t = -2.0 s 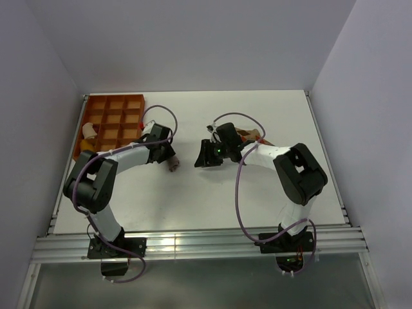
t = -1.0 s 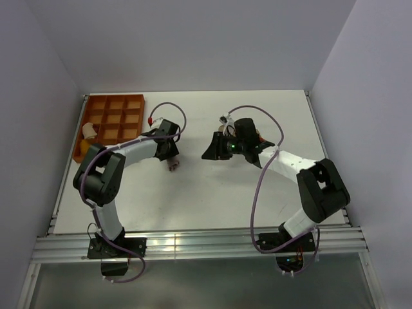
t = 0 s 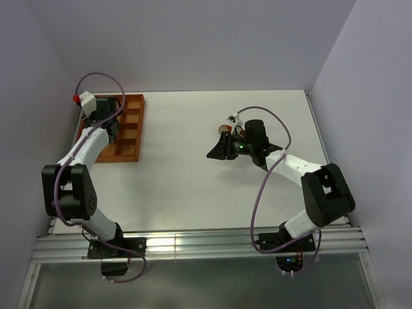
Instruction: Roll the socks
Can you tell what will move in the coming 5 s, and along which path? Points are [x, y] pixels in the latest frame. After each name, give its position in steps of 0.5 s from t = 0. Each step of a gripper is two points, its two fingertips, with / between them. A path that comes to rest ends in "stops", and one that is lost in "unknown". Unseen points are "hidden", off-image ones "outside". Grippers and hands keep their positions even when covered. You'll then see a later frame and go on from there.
robot's left gripper: [99, 130]/[105, 125] [91, 140]/[97, 136] [92, 147]/[97, 142] [92, 139]/[97, 133] [95, 138]/[100, 133] [98, 141]/[103, 137] [97, 145]/[102, 141] [102, 147]/[107, 143] [103, 150]/[108, 146] [104, 147]/[109, 143] [104, 146]/[110, 142]
robot's right gripper: [207, 155]/[211, 155] [206, 154]/[210, 154] [205, 153]/[208, 153] [206, 153]/[208, 153] [205, 154]/[207, 154] [205, 153]/[207, 153] [206, 153]/[206, 155] [209, 143]/[212, 143] [214, 150]/[217, 149] stops

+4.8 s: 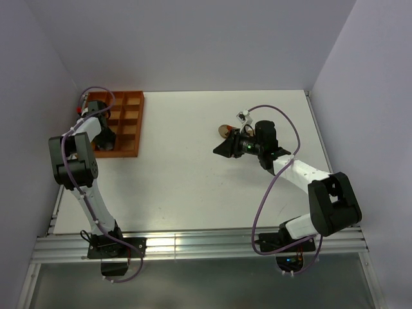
brown argyle sock: [252, 141] [252, 141] [252, 141] [252, 141] [252, 141] [252, 141] [252, 141] [252, 141] [252, 141] [246, 140] [235, 141]
robot's left gripper: [104, 146]/[110, 143] [101, 148]/[111, 141] [98, 135]/[104, 130] [99, 136]/[102, 133] [99, 141]/[101, 139] [98, 142]/[103, 137] [80, 118]/[96, 101] [106, 138]/[126, 127] [114, 141]/[134, 133] stops
robot's right gripper: [214, 150]/[217, 150] [213, 150]/[217, 150] [213, 150]/[217, 149] [213, 151]/[216, 150] [212, 150]/[216, 149] [213, 151]/[216, 151] [223, 136]/[231, 136] [246, 127]/[258, 130] [265, 147]/[276, 151] [262, 153]/[271, 157] [228, 162]/[237, 165]

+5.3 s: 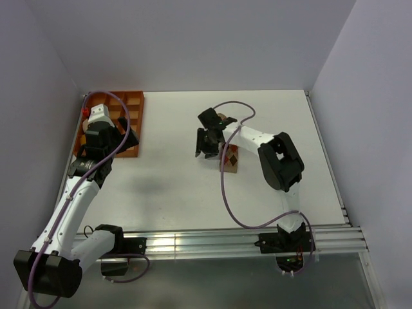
brown argyle sock: [229, 143] [228, 142] [226, 142] [223, 142] [221, 142] [221, 142] [221, 142] [221, 142] [221, 143] [220, 144] [220, 145]
robot's left gripper: [114, 141]/[134, 133] [114, 141]/[134, 133] [115, 142]/[135, 134] [117, 143]/[138, 134] [143, 150]/[161, 142] [187, 160]/[201, 155] [214, 154]/[225, 152] [214, 165]/[225, 163] [204, 166]/[216, 166] [206, 165]/[221, 163] [166, 156]/[181, 146]
robot's right gripper: [197, 156]/[206, 157] [216, 152]/[225, 152] [222, 163]/[231, 163] [205, 156]/[214, 155] [218, 117]/[226, 116] [221, 129]/[227, 128] [221, 133]/[227, 132] [224, 133]/[229, 134] [225, 133]/[230, 134] [226, 128]/[232, 128] [211, 152]/[217, 149]

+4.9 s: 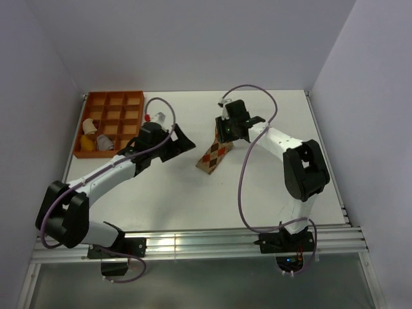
brown argyle sock: [220, 145] [220, 145] [220, 145] [219, 145] [217, 145] [207, 151] stops
robot's left gripper: [179, 153]/[195, 146] [155, 160]/[170, 149] [156, 161]/[170, 150] [157, 161]/[171, 150] [157, 161]/[171, 150] [159, 165]/[171, 154] [167, 171]/[178, 162] [173, 174]/[181, 168] [182, 167]/[184, 166] [185, 163]/[187, 162] [186, 163]/[189, 161]
robot's right gripper: [218, 140]/[224, 139] [202, 167]/[207, 163] [202, 170]/[207, 164] [201, 171]/[206, 166] [202, 165]/[202, 165] [187, 173]/[187, 173] [189, 170]/[189, 170] stops

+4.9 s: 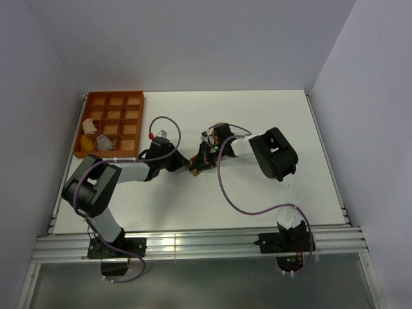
brown argyle sock: [210, 150] [210, 150] [210, 150] [210, 150] [210, 150] [210, 150] [213, 149] [216, 148] stops
robot's right gripper: [191, 170]/[191, 170] [191, 170]/[191, 170] [191, 170]/[191, 170] [191, 170]/[191, 170] [191, 170]/[191, 170] [191, 170]/[191, 170] [191, 169]/[191, 169] [197, 165]/[200, 165] [196, 165]/[203, 163] [195, 169]/[202, 164] [191, 168]/[198, 163]

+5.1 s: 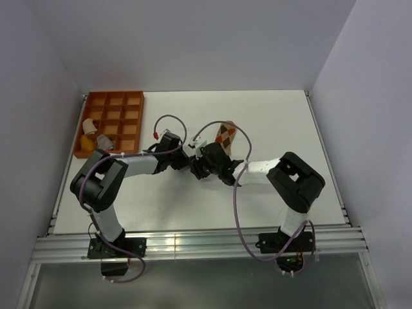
robot's left gripper: [189, 163]/[191, 161] [188, 163]/[190, 161] [184, 162]/[187, 159] [178, 161]/[184, 155] [187, 160]/[192, 156] [196, 157]/[199, 155] [202, 160]/[205, 158] [194, 158]/[200, 155] [196, 159]/[200, 157] [199, 160]/[204, 158] [203, 160]/[207, 159]
robot's right gripper: [191, 170]/[197, 165] [193, 169]/[197, 166] [195, 166]/[195, 166] [202, 165]/[202, 165] stops

